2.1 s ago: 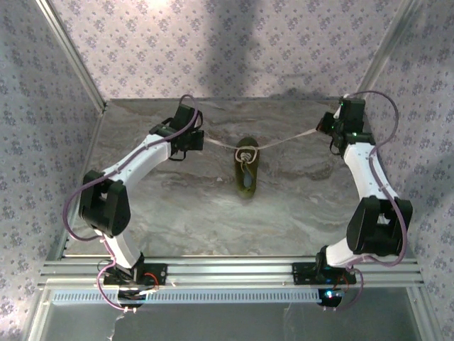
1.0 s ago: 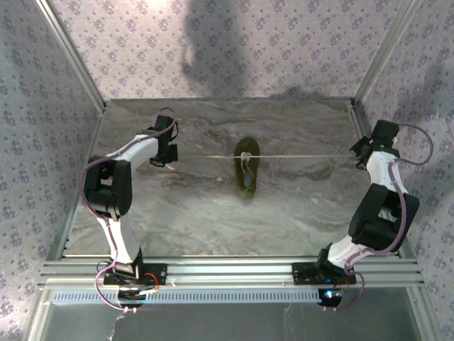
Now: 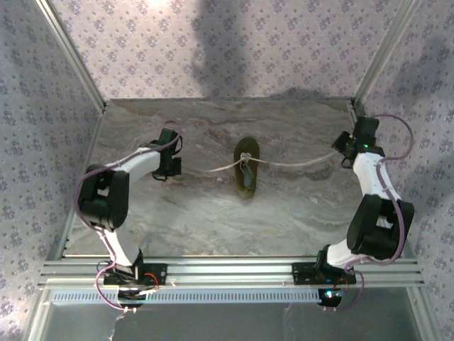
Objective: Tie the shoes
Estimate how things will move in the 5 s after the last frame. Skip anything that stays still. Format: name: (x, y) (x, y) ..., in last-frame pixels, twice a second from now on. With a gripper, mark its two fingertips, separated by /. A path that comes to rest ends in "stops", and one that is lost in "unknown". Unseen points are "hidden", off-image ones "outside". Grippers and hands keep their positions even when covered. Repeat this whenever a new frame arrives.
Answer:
white shoelace: (252, 163) (248, 163) (248, 163) (248, 163) (248, 164) (248, 164) (248, 164) (249, 164) (250, 163) (245, 161) (235, 168)
robot's left gripper: (170, 171)/(170, 171) (179, 162)/(179, 162) (185, 160)/(186, 161) (168, 177)/(188, 182) (207, 175)/(218, 185) (217, 168)/(226, 179) (223, 170)/(228, 176) (228, 168)/(228, 168) (237, 150)/(237, 150) (246, 146)/(246, 146) (244, 146)/(244, 146)
robot's right gripper: (345, 144)/(345, 144) (299, 132)/(299, 132) (293, 144)/(293, 144) (296, 147)/(296, 147) (294, 150)/(294, 150) (295, 152)/(295, 152) (296, 152)/(296, 152) (298, 152)/(298, 152) (301, 150)/(301, 150) (279, 135)/(280, 135) (226, 160)/(226, 159)

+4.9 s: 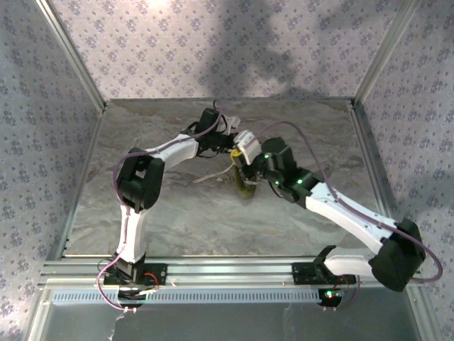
white shoelace: (237, 168) (228, 171) (227, 169) (227, 167) (227, 166) (229, 166) stops
robot's left gripper: (245, 147)/(245, 147) (245, 146)/(245, 146) (245, 148)/(245, 148) (245, 148)/(245, 148) (245, 149)/(245, 149) (244, 149)/(244, 149) (244, 152)/(244, 152) (244, 164)/(244, 164) (243, 174)/(243, 174) (243, 179)/(243, 179) (243, 181)/(243, 181)
robot's right gripper: (233, 153)/(233, 153) (200, 171)/(200, 171) (195, 163)/(195, 163) (198, 147)/(198, 147) (199, 157)/(200, 147) (197, 168)/(199, 157) (221, 177)/(238, 161) (280, 146)/(304, 153) (260, 127)/(278, 132) (218, 136)/(229, 134) (209, 154)/(219, 150)

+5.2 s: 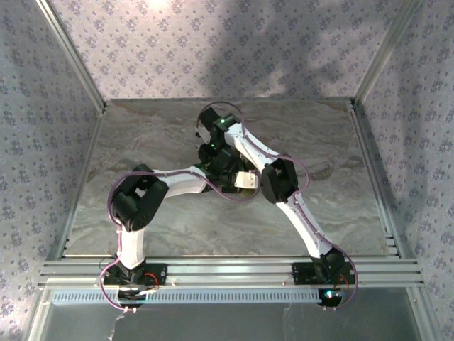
white shoelace: (231, 168) (231, 168) (231, 168) (231, 168) (233, 167) (234, 165) (236, 163) (236, 161) (238, 160) stops
robot's left gripper: (244, 181)/(244, 181) (245, 181)/(245, 181) (245, 181)/(245, 181) (245, 181)/(245, 181) (246, 181)/(246, 181) (245, 180)/(245, 180) (245, 180)/(245, 180) (245, 165)/(245, 165) (240, 156)/(240, 156) (238, 152)/(238, 152) (240, 151)/(240, 151)
robot's right gripper: (206, 161)/(216, 155) (208, 162)/(217, 155) (207, 166)/(214, 160) (213, 164)/(215, 161) (211, 162)/(211, 162) (216, 146)/(217, 145) (231, 134)/(231, 134) (240, 124)/(240, 124) (247, 121)/(248, 121) (263, 122)/(263, 123) (271, 119)/(271, 119)

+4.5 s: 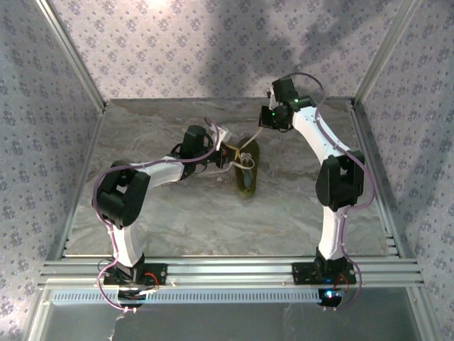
white shoelace: (240, 158) (239, 158) (240, 159) (241, 159) (242, 159) (244, 160) (244, 161) (241, 163) stops
robot's right gripper: (263, 123)/(263, 123) (271, 119)/(271, 119) (258, 131)/(258, 131) (275, 148)/(276, 148) (271, 163)/(271, 163) (267, 178)/(267, 178) (258, 177)/(259, 177) (249, 184)/(249, 184) (251, 177)/(266, 176) (266, 165)/(277, 168) (253, 159)/(258, 160)

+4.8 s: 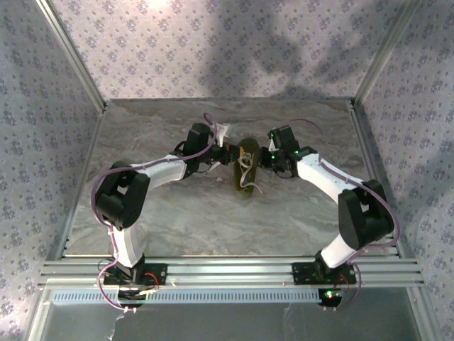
robot's left gripper: (243, 151)/(243, 151) (241, 149)/(241, 149) (241, 149)/(241, 149) (241, 149)/(241, 149) (241, 149)/(241, 149) (239, 148)/(239, 148) (239, 150)/(239, 150) (233, 148)/(233, 148) stops
robot's right gripper: (255, 160)/(262, 162) (249, 158)/(252, 159) (250, 160)/(254, 161) (248, 161)/(253, 162) (249, 161)/(251, 162) (253, 160)/(253, 160) (252, 163)/(258, 165) (243, 164)/(250, 162) (241, 164)/(248, 161) (243, 164)/(246, 163) (244, 162)/(244, 161)

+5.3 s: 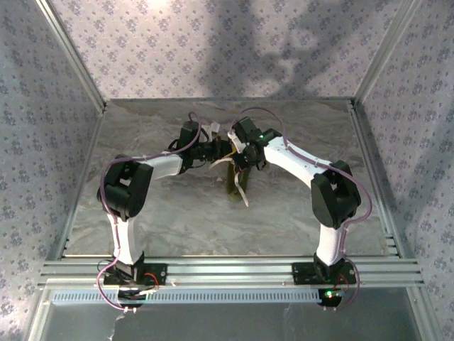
robot's left gripper: (235, 149)/(235, 149) (235, 149)/(235, 149) (235, 152)/(235, 152) (237, 158)/(237, 158) (237, 161)/(237, 161) (237, 161)/(237, 161) (237, 161)/(237, 161) (238, 162)/(238, 162) (235, 162)/(235, 162) (232, 161)/(232, 161) (230, 160)/(230, 160)

